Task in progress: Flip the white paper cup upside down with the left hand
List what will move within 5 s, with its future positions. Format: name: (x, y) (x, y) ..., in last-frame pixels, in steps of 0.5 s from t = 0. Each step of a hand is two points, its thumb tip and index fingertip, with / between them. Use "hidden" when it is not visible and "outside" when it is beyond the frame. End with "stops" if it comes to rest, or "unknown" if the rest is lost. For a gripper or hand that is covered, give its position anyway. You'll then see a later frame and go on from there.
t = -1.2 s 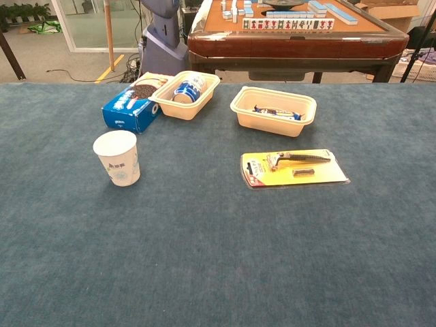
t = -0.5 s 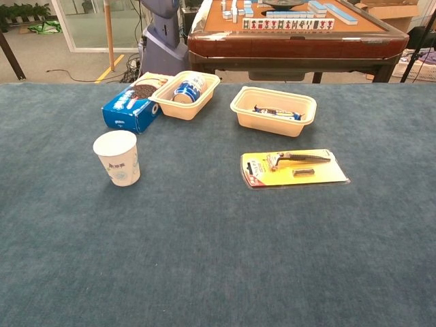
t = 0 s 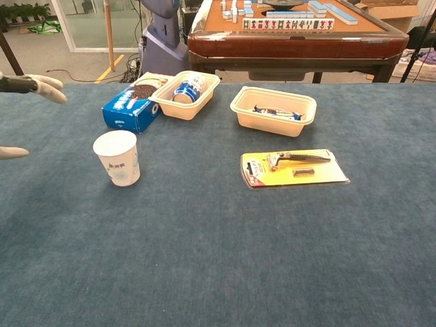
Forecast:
white paper cup: (119, 158) (119, 158) (119, 158) (119, 158) (121, 154) (131, 148) (134, 147) (120, 151) (113, 154) stops
left robot hand: (28, 153)/(66, 102) (84, 159)/(120, 116) (103, 164)/(135, 127) (105, 164)/(133, 134) (110, 158)/(130, 130) (121, 153)/(133, 125) (122, 155)/(133, 127) (107, 159)/(129, 125) (106, 158)/(136, 120) (114, 169)/(139, 138) (113, 168)/(136, 146)

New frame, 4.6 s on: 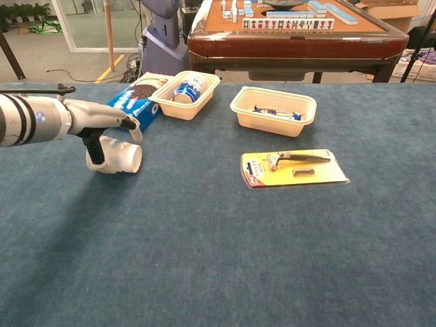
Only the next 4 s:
white paper cup: (113, 155) (113, 155) (121, 149) (130, 139) (126, 148) (108, 154) stops
left robot hand: (115, 172)/(140, 142) (112, 168)/(136, 146) (129, 161)/(140, 136) (139, 144)/(145, 118) (133, 151)/(134, 125) (119, 153)/(125, 113) (93, 138)/(105, 90) (16, 121)/(30, 69) outside

